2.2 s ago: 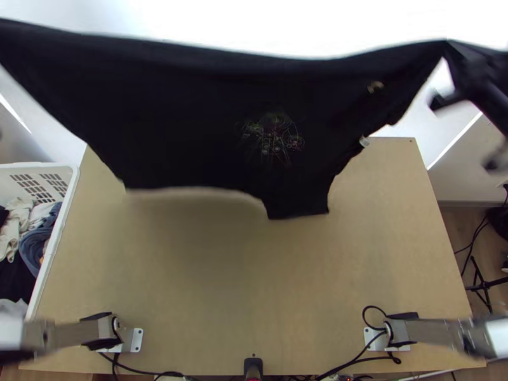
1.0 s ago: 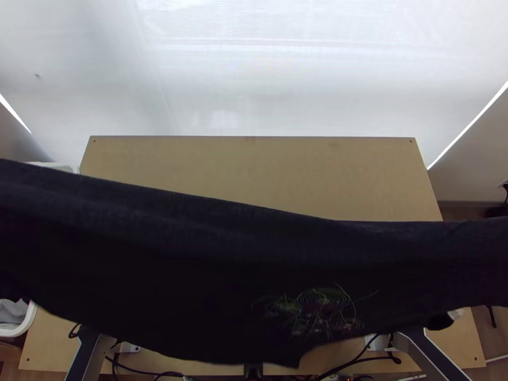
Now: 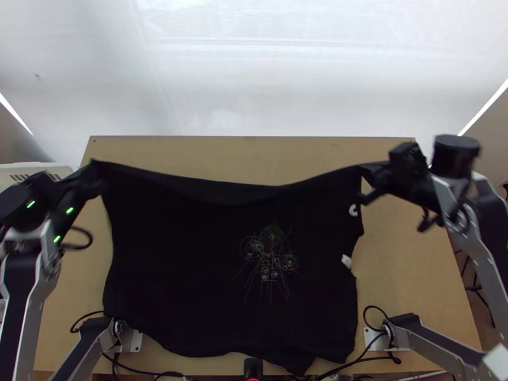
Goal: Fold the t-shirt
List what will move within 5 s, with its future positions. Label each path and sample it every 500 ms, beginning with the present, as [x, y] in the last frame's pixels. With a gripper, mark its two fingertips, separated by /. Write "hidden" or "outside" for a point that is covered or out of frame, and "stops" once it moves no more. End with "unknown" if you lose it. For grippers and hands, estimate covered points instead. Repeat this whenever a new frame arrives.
black t-shirt: [233, 267] [233, 256] [239, 230] [239, 231] [239, 231] [239, 233] [239, 239] stops
robot's left gripper: [95, 163]/[95, 163] [132, 133]/[132, 133] [133, 118]/[133, 118] [129, 117]/[129, 117] [129, 131]/[129, 131] [130, 152]/[130, 152] [126, 170]/[126, 170] [123, 183]/[123, 183] [123, 190]/[144, 187] [134, 217]/[156, 214] [111, 259]/[136, 268]
robot's right gripper: [355, 166]/[355, 166] [338, 142]/[338, 142] [339, 129]/[339, 129] [341, 129]/[341, 129] [341, 142]/[341, 142] [342, 158]/[342, 158] [344, 181]/[344, 181] [346, 201]/[346, 201] [340, 214]/[365, 209] [347, 240]/[374, 236] [348, 254]/[374, 253]

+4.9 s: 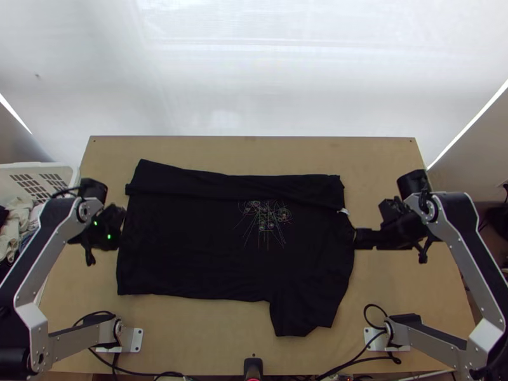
black t-shirt: [239, 241] [239, 241] [239, 241] [239, 241] [239, 241] [240, 241] [241, 240] [241, 240] [241, 240] [243, 236] [245, 229]
robot's left gripper: [115, 250]/[140, 256] [99, 278]/[118, 296] [111, 287]/[123, 311] [120, 281]/[130, 300] [128, 290]/[128, 290] [127, 284]/[127, 284] [123, 278]/[123, 278] [123, 277]/[123, 277] [124, 276]/[124, 276] [128, 265]/[128, 265] [121, 260]/[121, 260]
robot's right gripper: [350, 248]/[376, 249] [343, 265]/[370, 264] [342, 263]/[368, 261] [340, 264]/[367, 263] [342, 280]/[366, 281] [337, 294]/[358, 298] [339, 292]/[353, 296] [335, 290]/[348, 293] [334, 287]/[339, 288] [343, 287]/[343, 287] [354, 282]/[354, 282]

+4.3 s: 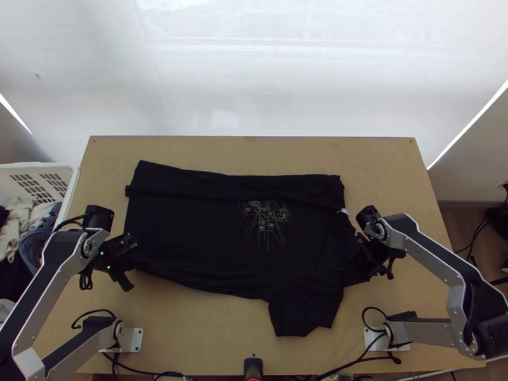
black t-shirt: [242, 239] [244, 232] [247, 225] [248, 218] [243, 209] [239, 201] stops
robot's left gripper: [127, 269]/[127, 269] [125, 260]/[125, 260] [123, 255]/[123, 255] [125, 223]/[125, 223] [131, 196]/[131, 196] [134, 179]/[134, 179] [133, 183]/[133, 183] [133, 186]/[133, 186] [136, 188]/[136, 188] [126, 170]/[147, 178] [117, 186]/[137, 184]
robot's right gripper: [339, 287]/[340, 287] [351, 285]/[351, 285] [354, 273]/[354, 273] [352, 244]/[352, 244] [343, 206]/[343, 206] [330, 185]/[330, 185] [331, 180]/[331, 180] [334, 176]/[334, 176] [331, 170]/[334, 170] [313, 157]/[339, 157] [255, 168]/[278, 169]

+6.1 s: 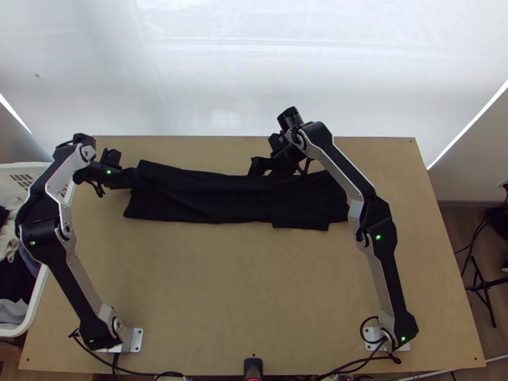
black t-shirt: [239, 198] [229, 196] [219, 195] [195, 194] [218, 196] [241, 197] [249, 196] stops
robot's left gripper: [139, 189]/[154, 185] [154, 192]/[166, 189] [135, 178]/[136, 178] [98, 179]/[99, 179] [170, 160]/[172, 161] [243, 178]/[245, 179] [275, 173]/[294, 177] [240, 156]/[261, 155] [207, 160]/[229, 161] [197, 155]/[220, 156] [192, 154]/[215, 155]
robot's right gripper: [246, 177]/[267, 178] [248, 174]/[269, 175] [263, 161]/[284, 164] [289, 148]/[310, 153] [308, 143]/[329, 149] [338, 150]/[360, 158] [345, 164]/[367, 172] [315, 182]/[336, 188] [276, 206]/[299, 210] [261, 223]/[284, 223] [256, 218]/[276, 216]

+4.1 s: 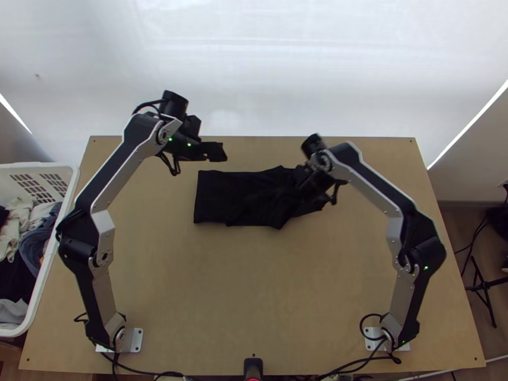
robot's left gripper: [204, 160]/[226, 160] [196, 155]/[219, 155] [191, 154]/[214, 155] [193, 153]/[216, 155] [196, 152]/[218, 153] [197, 150]/[220, 152] [198, 150]/[220, 152] [196, 150]/[219, 151] stops
robot's right gripper: [272, 213]/[295, 216] [260, 222]/[283, 221] [257, 219]/[274, 216] [277, 215]/[279, 215] [292, 209]/[292, 209] [308, 205]/[311, 204] [301, 184]/[322, 184] [289, 174]/[303, 178] [290, 173]/[294, 174] [289, 164]/[299, 167] [295, 177]/[304, 180]

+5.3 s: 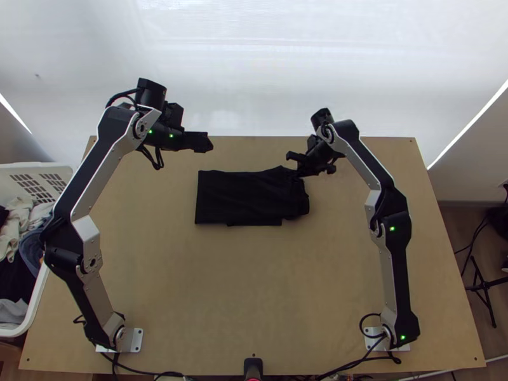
black t-shirt: [251, 197] [251, 196] [252, 196] [252, 196] [249, 196] [275, 184] [336, 179] [379, 192] [387, 198] stops
robot's left gripper: [190, 148]/[213, 149] [188, 148]/[211, 149] [184, 148]/[208, 149] [185, 150]/[209, 151] [184, 148]/[208, 148] [181, 146]/[205, 147] [182, 145]/[206, 146] [181, 144]/[205, 145] [179, 143]/[204, 144] [176, 146]/[201, 147] [177, 146]/[202, 148]
robot's right gripper: [295, 177]/[297, 178] [299, 157]/[300, 157] [297, 160]/[317, 165] [293, 182]/[315, 191] [269, 196]/[285, 200] [303, 178]/[306, 179] [364, 181]/[366, 182] [409, 201]/[412, 203] [411, 203]/[428, 217] [414, 179]/[446, 190] [376, 186]/[402, 195]

